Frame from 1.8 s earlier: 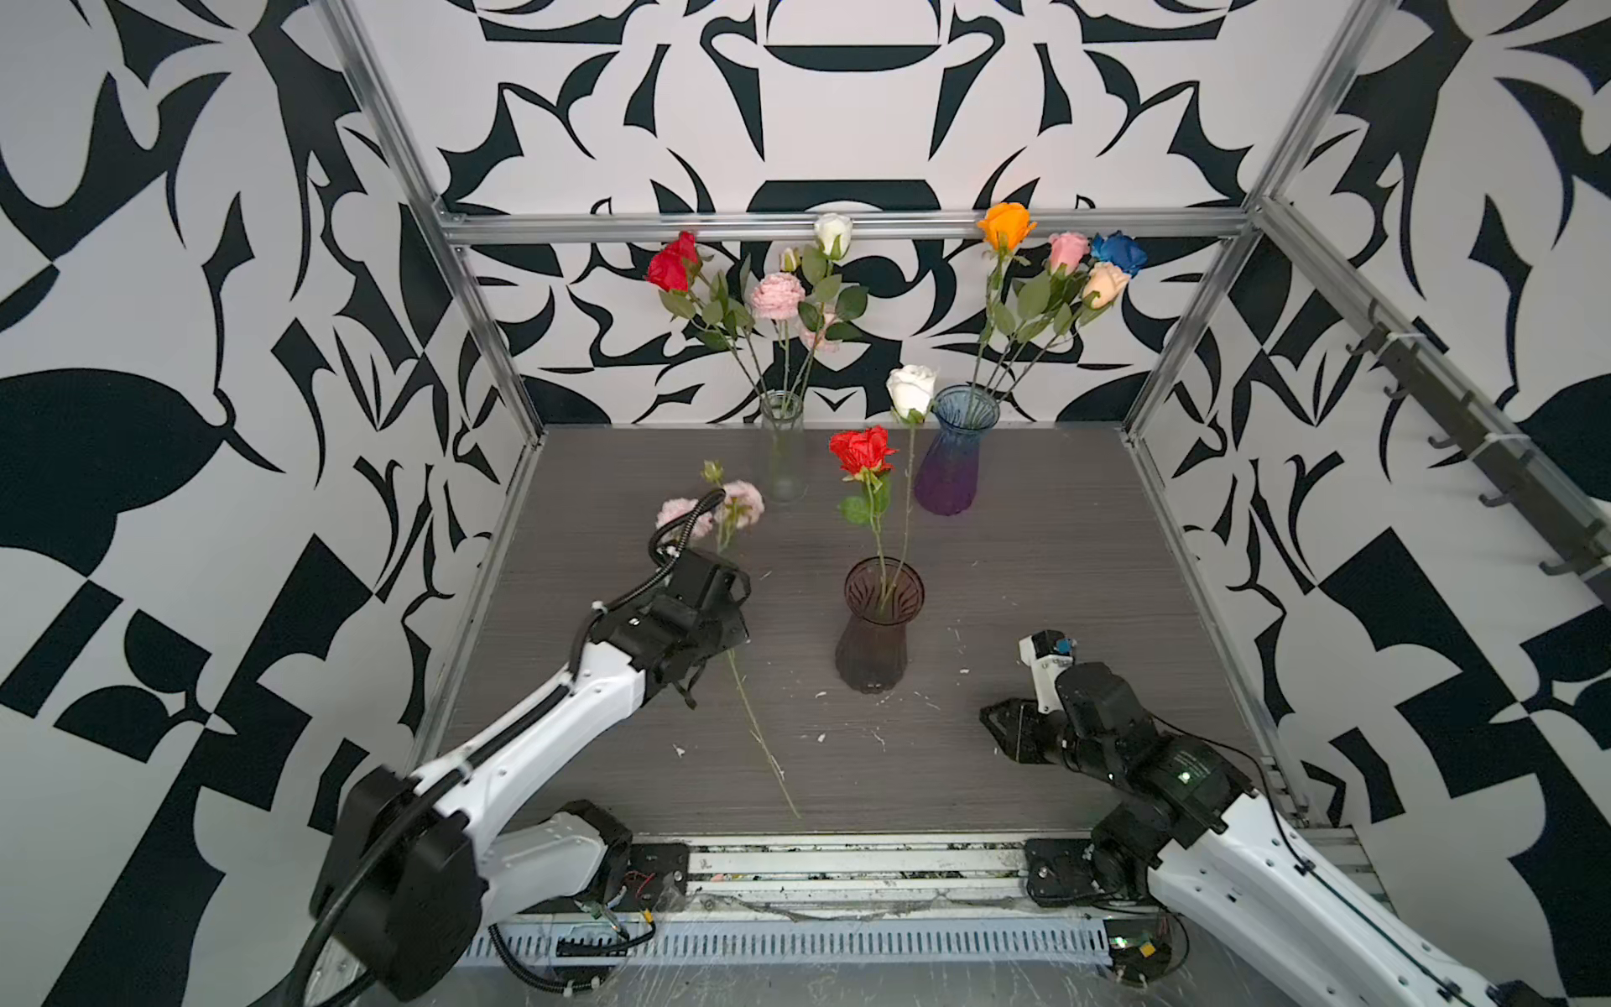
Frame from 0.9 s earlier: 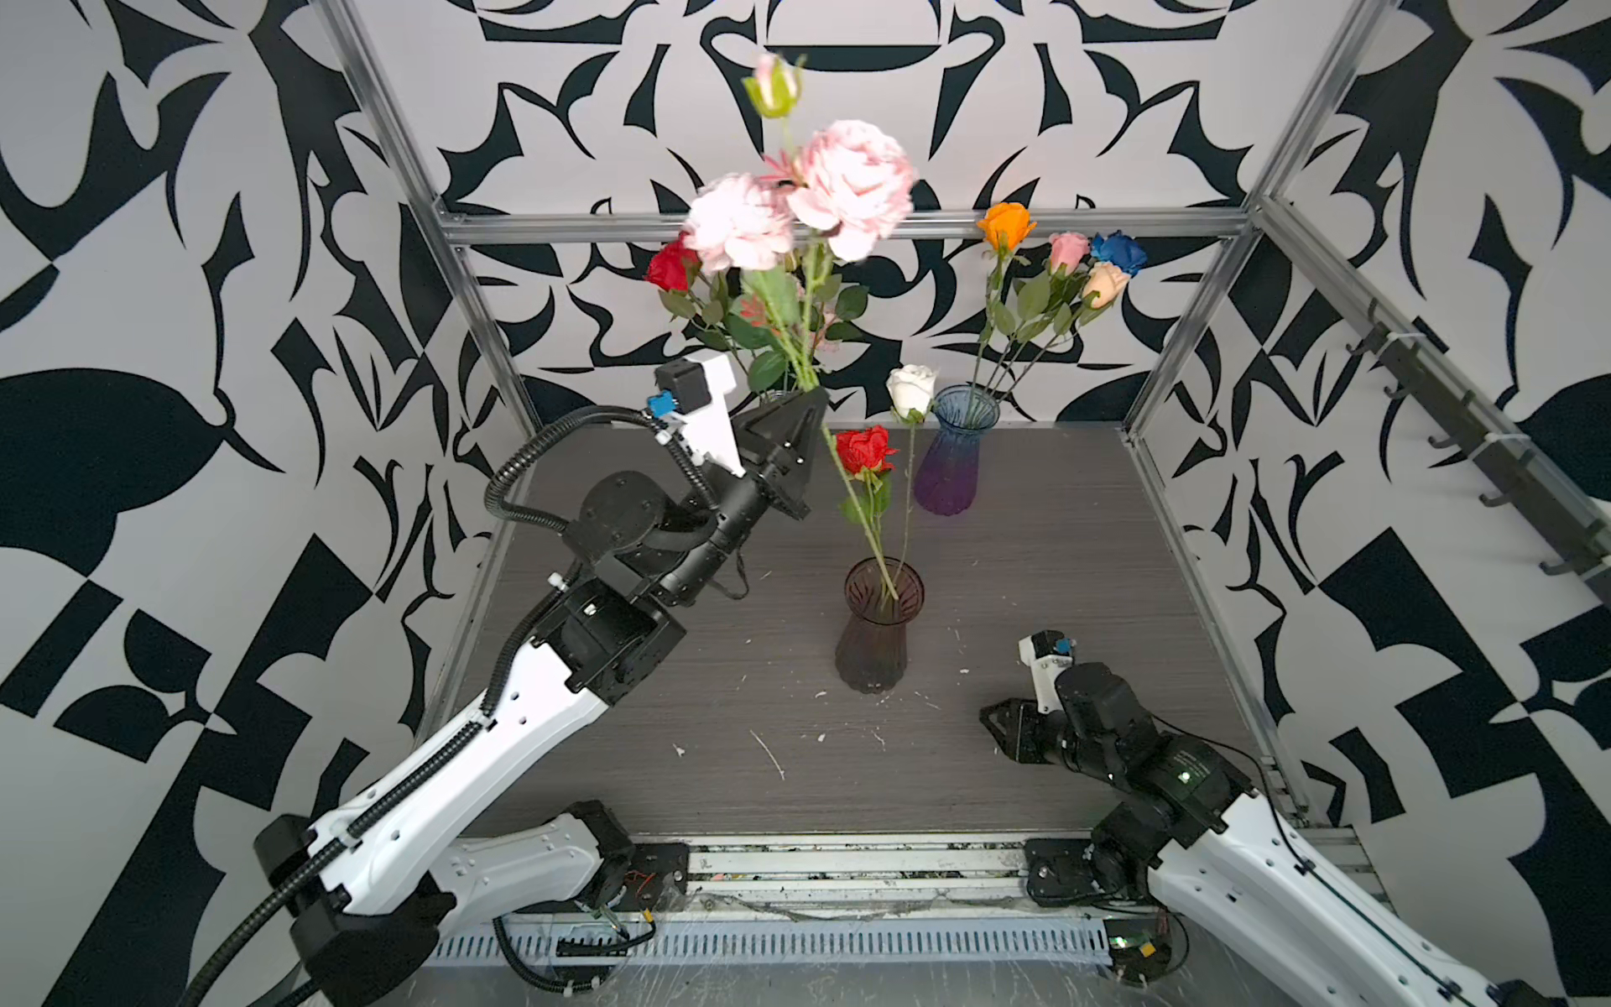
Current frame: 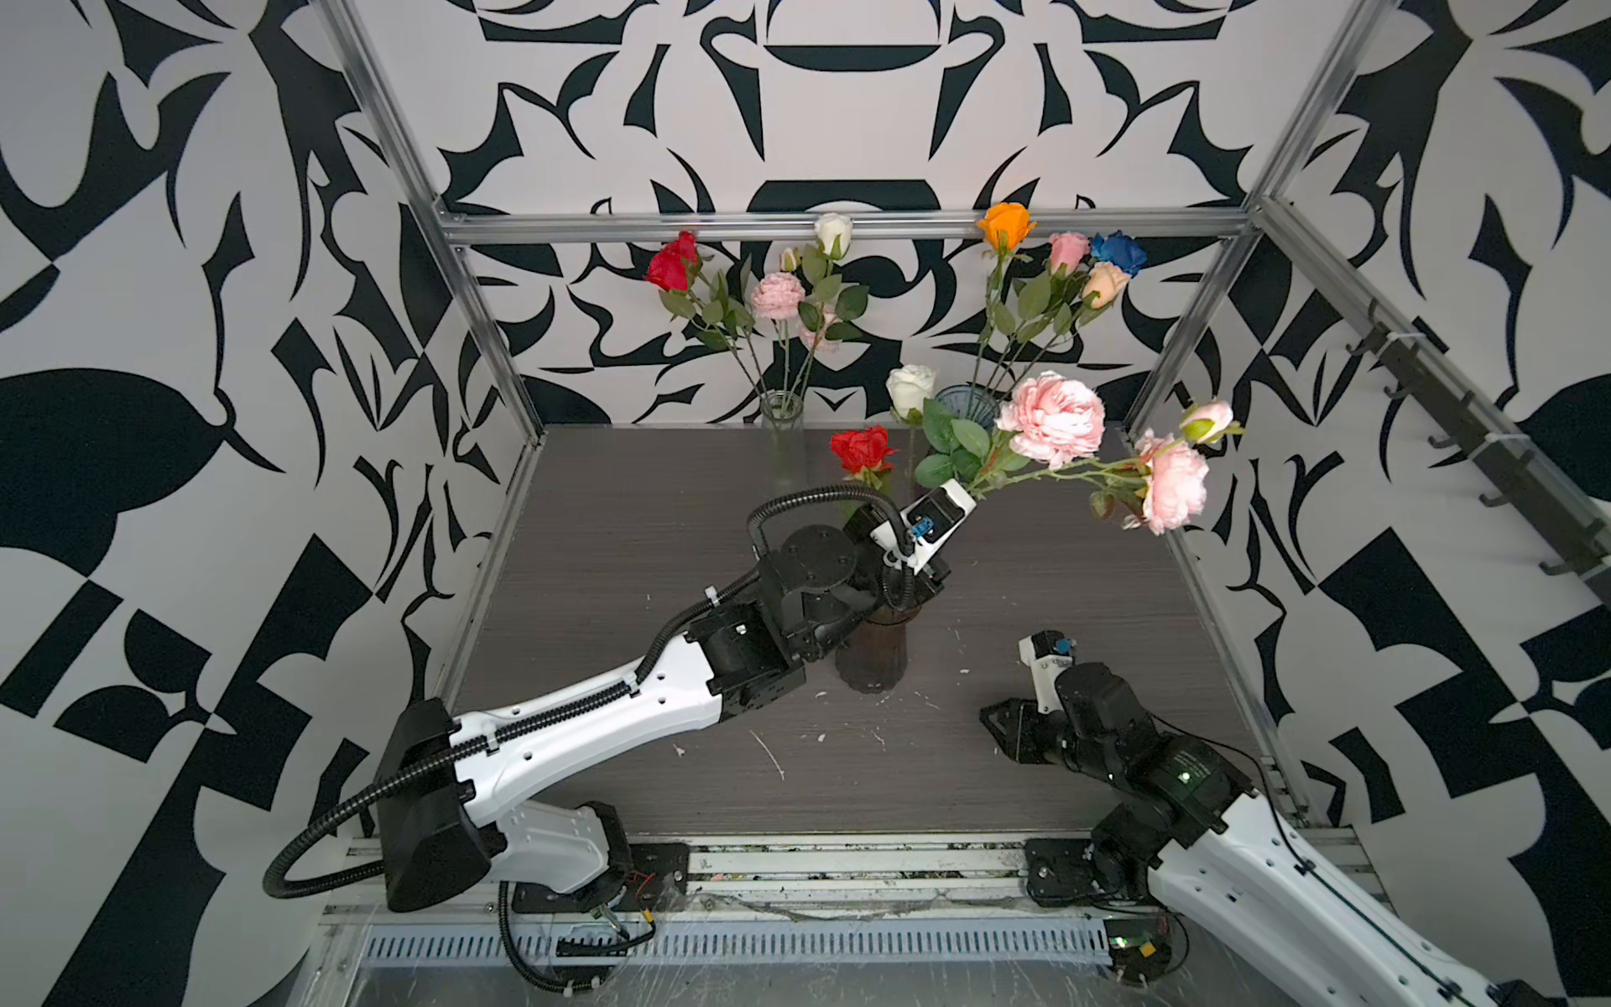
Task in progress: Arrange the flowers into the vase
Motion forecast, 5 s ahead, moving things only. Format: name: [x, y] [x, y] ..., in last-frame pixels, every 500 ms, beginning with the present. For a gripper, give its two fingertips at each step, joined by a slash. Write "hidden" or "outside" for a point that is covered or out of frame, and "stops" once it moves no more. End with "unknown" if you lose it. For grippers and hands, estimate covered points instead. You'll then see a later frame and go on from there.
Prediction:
pink peony stem: [1035, 486] [997, 514] [979, 531] [979, 524] [988, 529] [992, 531] [991, 529] [991, 524] [990, 519] [985, 505] [976, 480]
brown ribbed glass vase: [876, 624] [876, 624] [876, 624] [876, 624] [876, 624] [876, 624] [877, 623] [878, 621] [880, 618] [879, 605] [874, 579]
red rose: [871, 521] [871, 521] [871, 521] [871, 521] [871, 521] [871, 521] [872, 520] [876, 517] [879, 515] [878, 503] [872, 481]
white rose: [909, 491] [909, 491] [909, 491] [913, 491] [914, 491] [914, 491] [914, 490] [915, 487] [916, 485] [912, 473] [902, 450]
robot's left gripper: [953, 495]/[957, 500] [923, 535]/[928, 539] [895, 544]/[913, 558] [867, 544]/[891, 561] [797, 593]/[855, 639] [791, 631]/[846, 675] [842, 611]/[894, 658] [857, 587]/[910, 629] [871, 580]/[914, 612] [872, 575]/[909, 603] [853, 542]/[890, 566]

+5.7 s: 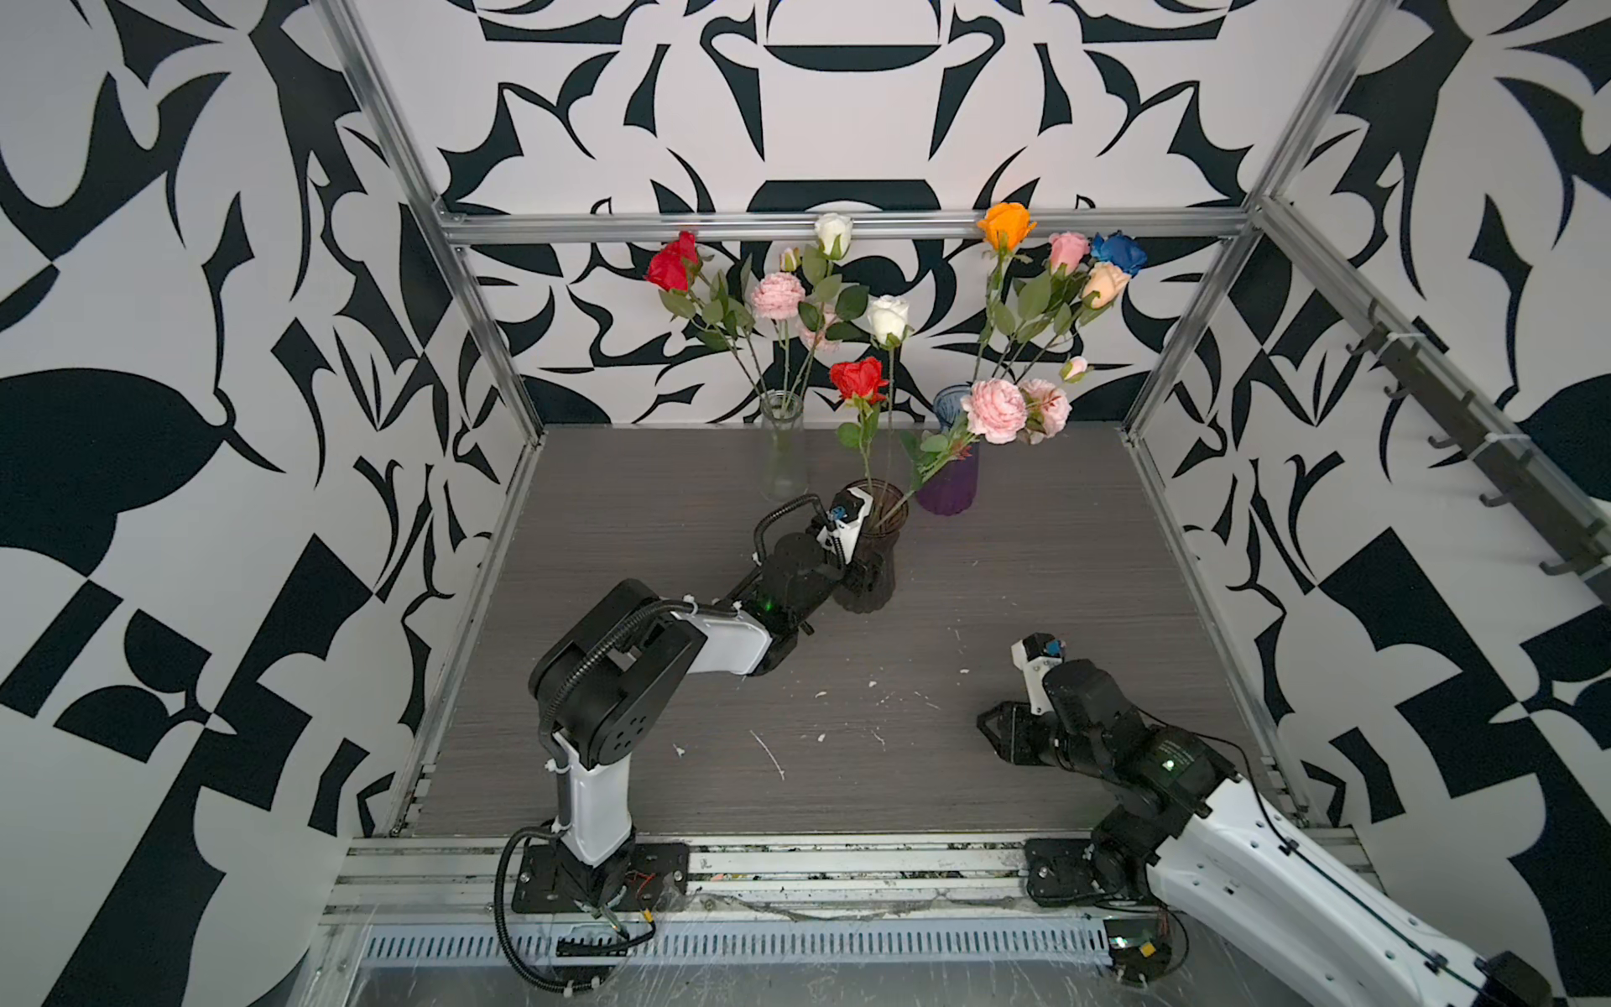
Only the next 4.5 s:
robot's left gripper: [858, 510]/[893, 531] [850, 520]/[895, 546] [839, 516]/[888, 544] [782, 540]/[840, 572] [681, 564]/[750, 575] [619, 583]/[690, 577] [598, 609]/[666, 596] [604, 593]/[670, 581] [609, 598]/[677, 590] [598, 565]/[661, 559]
robot's right gripper: [978, 724]/[997, 725] [978, 724]/[997, 725] [977, 723]/[996, 724] [984, 708]/[1002, 708] [1032, 621]/[1059, 621] [1020, 632]/[1059, 622] [1015, 606]/[1052, 599] [1009, 586]/[1046, 580] stops

